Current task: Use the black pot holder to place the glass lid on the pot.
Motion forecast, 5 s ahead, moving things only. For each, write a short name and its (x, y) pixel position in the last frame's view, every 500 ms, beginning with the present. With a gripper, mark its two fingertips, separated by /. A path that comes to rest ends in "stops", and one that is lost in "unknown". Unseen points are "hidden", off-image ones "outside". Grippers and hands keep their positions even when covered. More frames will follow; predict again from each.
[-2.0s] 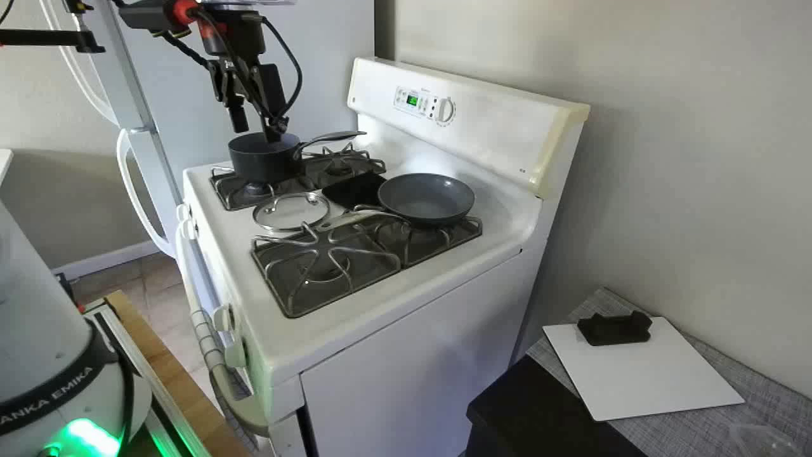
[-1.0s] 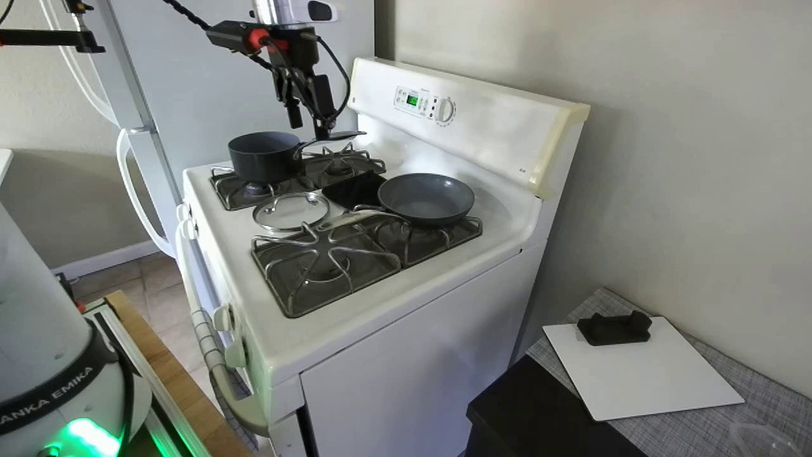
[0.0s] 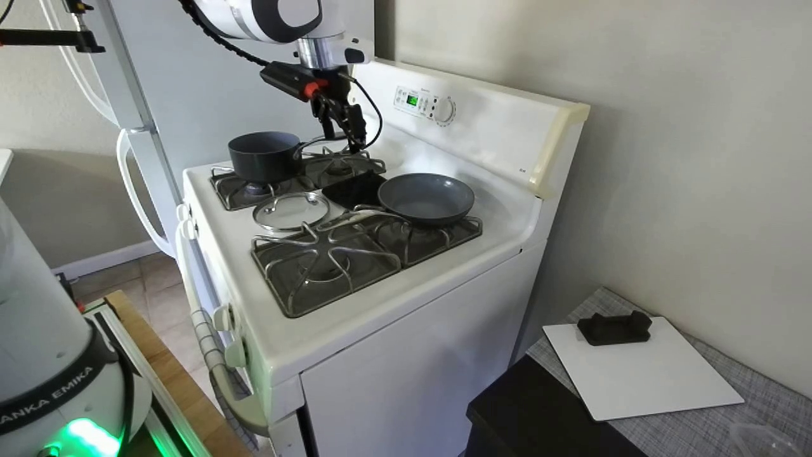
gripper: (355, 152)/(332, 139) (363, 160)/(339, 148) (368, 173)/(342, 161) (373, 189)/(347, 179) (375, 187)/(348, 179) (366, 184)/(341, 175) (363, 185)/(341, 176) (362, 193)/(340, 184) (361, 193)/(350, 188) (356, 189)/(356, 189) (355, 188)/(355, 188)

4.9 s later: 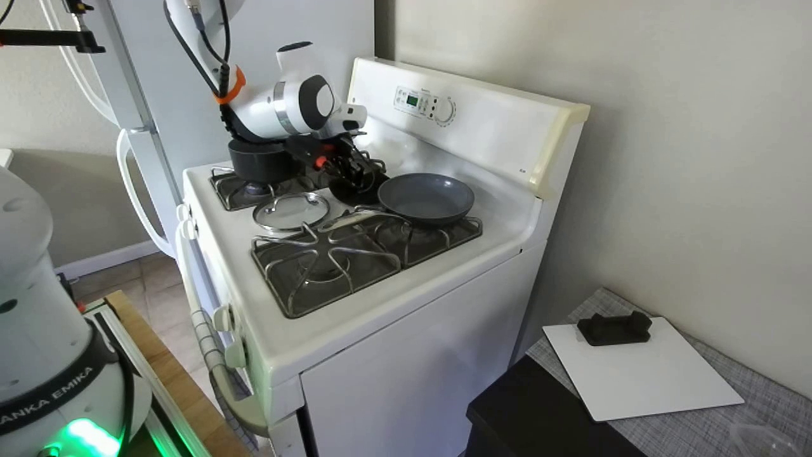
black pot holder: (359, 189) (359, 190) (359, 190) (359, 190) (359, 190) (361, 189) (363, 188) (357, 186) (348, 183) (338, 181) (319, 188)
gripper: (356, 188)/(356, 188) (353, 181)/(353, 181) (361, 179)/(352, 173) (366, 189)/(344, 177) (369, 195)/(346, 185) (367, 196)/(351, 190) (361, 193)/(358, 191) (347, 189)/(345, 188) (342, 178)/(339, 177) (328, 179)/(325, 177) (310, 185)/(307, 183)

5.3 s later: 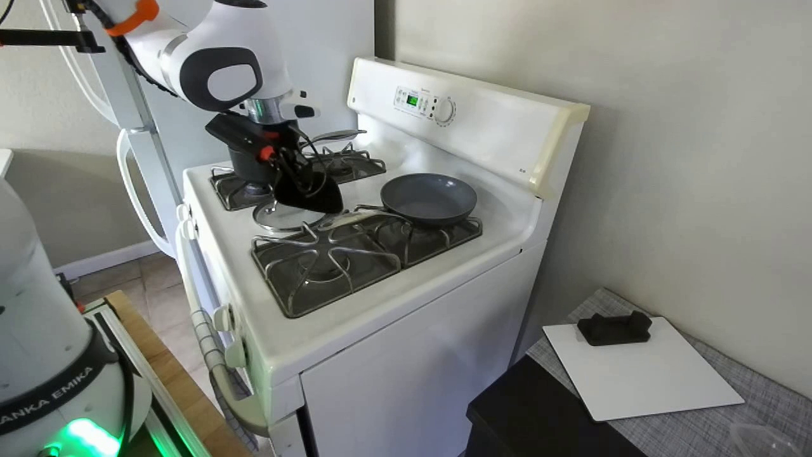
gripper: (296, 187)/(293, 186) (289, 191)/(280, 186) (297, 197)/(272, 183) (292, 201)/(279, 194) (293, 205)/(277, 194) (295, 210)/(273, 195) (291, 204)/(285, 199) (293, 203)/(288, 199) (303, 207)/(283, 193) (302, 207)/(288, 197) (300, 202)/(295, 199)

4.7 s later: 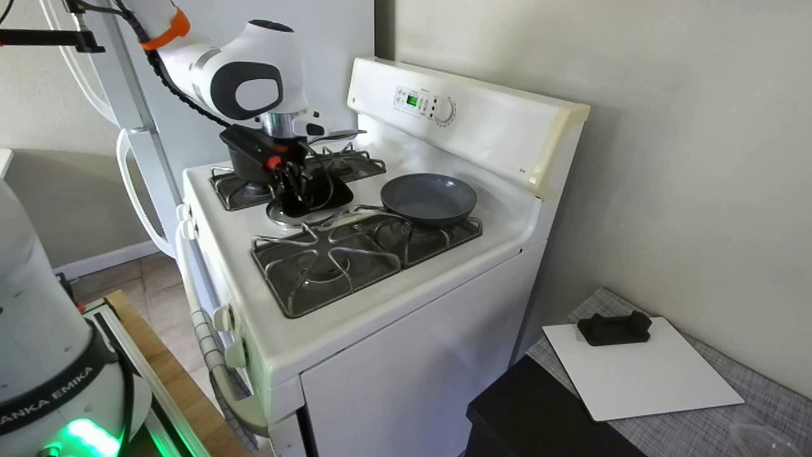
black pot holder: (315, 194) (316, 193) (318, 193) (318, 189) (317, 178) (314, 163) (311, 147) (301, 134) (287, 122) (282, 118) (274, 115)
glass lid: (304, 208) (306, 207) (307, 207) (307, 204) (305, 194) (302, 179) (298, 164) (289, 151) (277, 138) (272, 134) (263, 132)
gripper: (301, 205)/(292, 199) (300, 202)/(296, 199) (302, 202)/(298, 198) (305, 198)/(300, 194) (300, 189)/(295, 185) (295, 175)/(290, 171) (293, 158)/(288, 154) (287, 145)/(281, 141) (271, 131)/(264, 127) (267, 127)/(261, 124) (261, 127)/(254, 124)

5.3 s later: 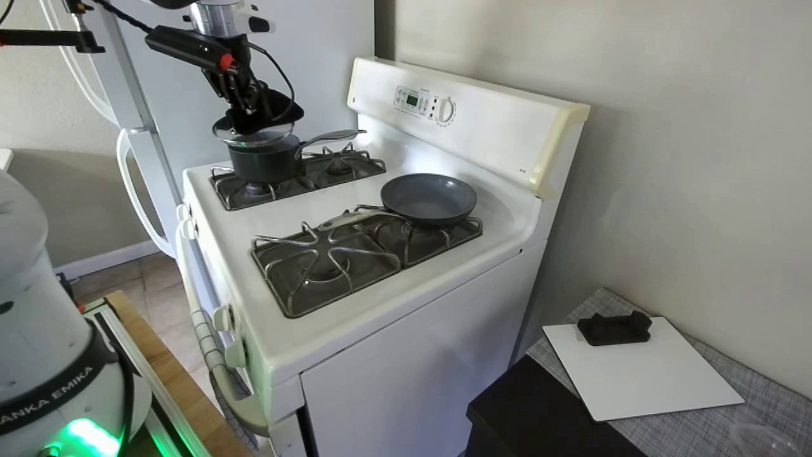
black pot holder: (265, 112) (264, 114) (265, 118) (269, 123) (271, 125) stops
gripper: (249, 122)/(243, 119) (253, 123)/(246, 122) (256, 125)/(249, 124) (258, 131)/(252, 129) (260, 132)/(254, 130) (261, 132)/(255, 130) (263, 132)/(256, 131) (262, 133)/(256, 132) (260, 135)/(254, 134) (268, 131)/(244, 127) (261, 127)/(254, 126)

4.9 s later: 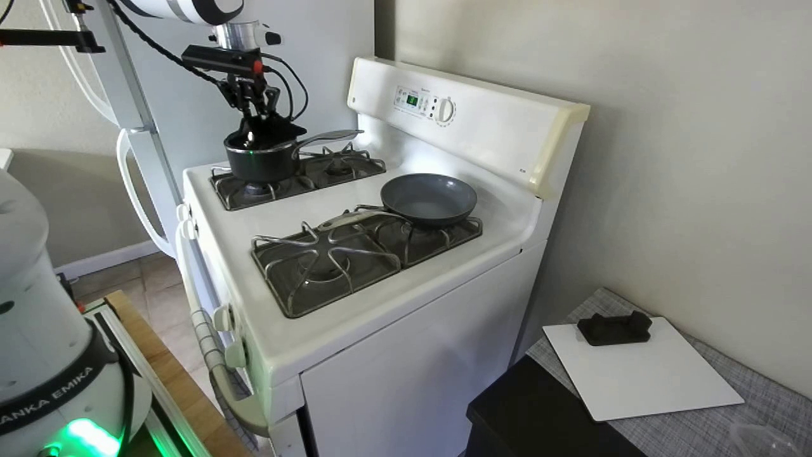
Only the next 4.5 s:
black pot holder: (272, 131) (272, 130) (270, 124) (268, 115) (270, 94) (277, 109) (291, 141) (298, 169) (284, 216) (284, 216)
gripper: (263, 127)/(253, 126) (261, 127)/(255, 126) (261, 118)/(256, 117) (260, 111)/(259, 111) (262, 86)/(261, 86) (266, 101)/(265, 101) (280, 132)/(279, 132) (292, 149)/(289, 148) (303, 151)/(283, 142) (292, 102)/(259, 91)

